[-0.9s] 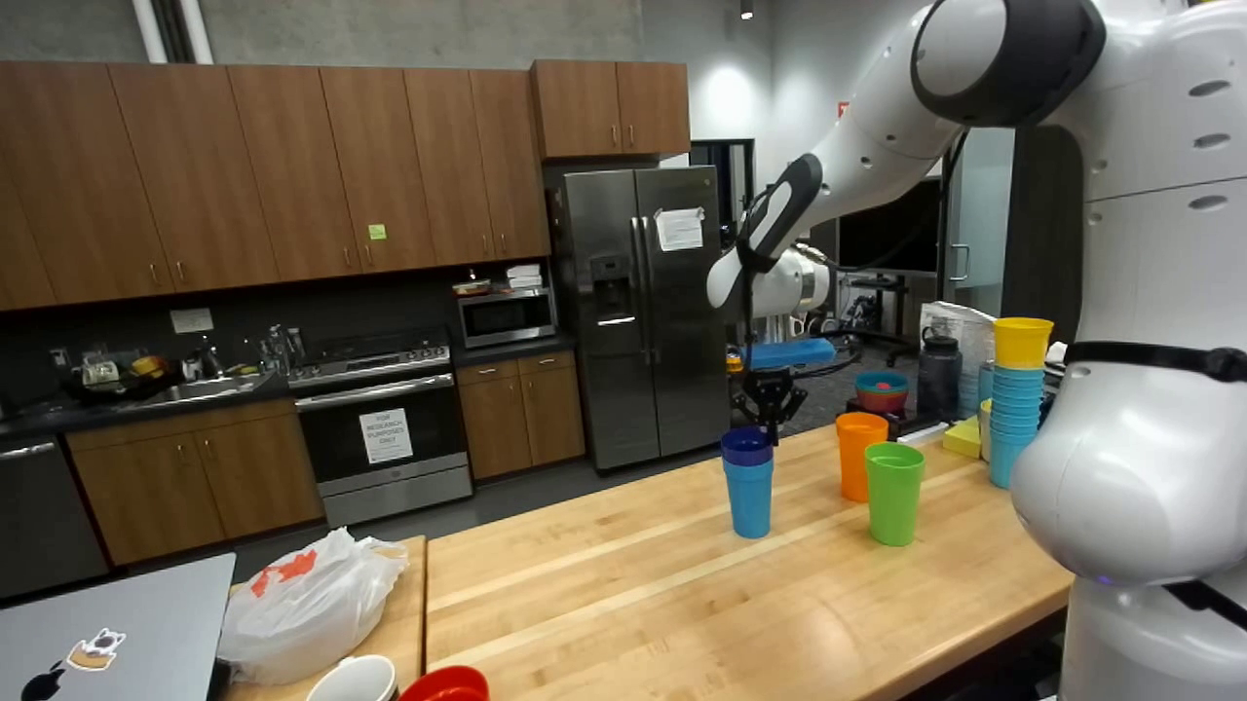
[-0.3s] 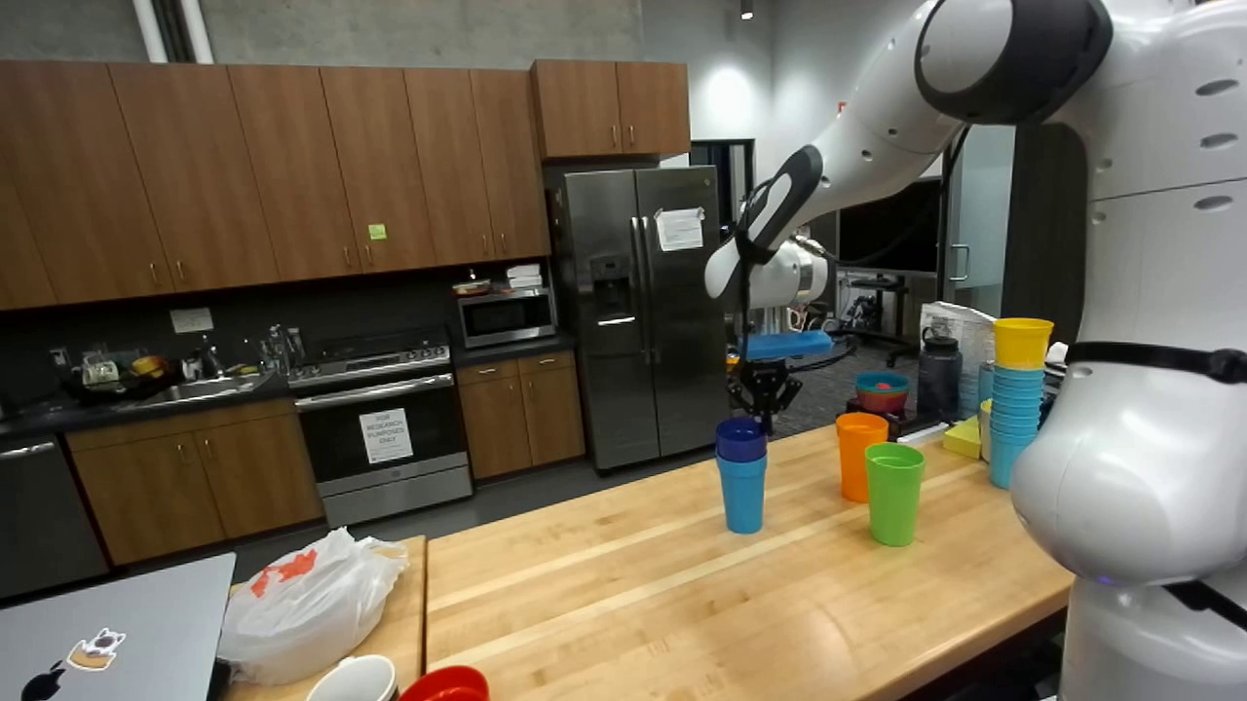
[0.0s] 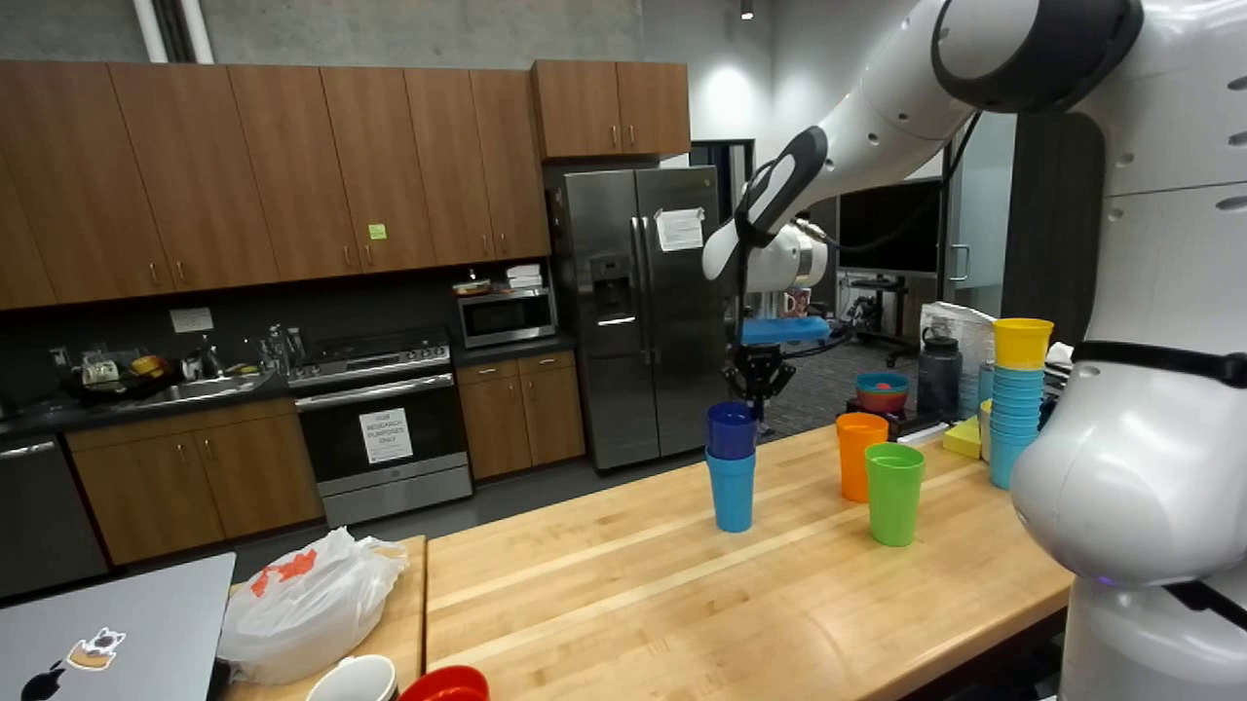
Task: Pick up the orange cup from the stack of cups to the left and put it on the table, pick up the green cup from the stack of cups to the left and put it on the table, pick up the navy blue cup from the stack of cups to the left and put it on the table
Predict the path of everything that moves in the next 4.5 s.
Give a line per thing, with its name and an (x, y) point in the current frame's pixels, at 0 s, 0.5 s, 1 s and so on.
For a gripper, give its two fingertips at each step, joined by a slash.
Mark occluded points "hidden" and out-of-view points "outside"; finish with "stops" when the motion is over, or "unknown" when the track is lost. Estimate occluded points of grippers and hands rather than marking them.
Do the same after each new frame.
navy blue cup: (731, 450) (717, 411) (721, 391) (735, 429) (750, 466) (763, 498) (771, 507) (778, 516) stops
gripper: (758, 420)/(756, 420) (745, 385)/(743, 385) (750, 367)/(748, 367) (744, 371)/(742, 371) (771, 426)/(769, 426) (793, 471)/(791, 472) (803, 487)/(801, 488) (808, 485)/(805, 485) (818, 476)/(788, 482) (808, 422)/(757, 431)

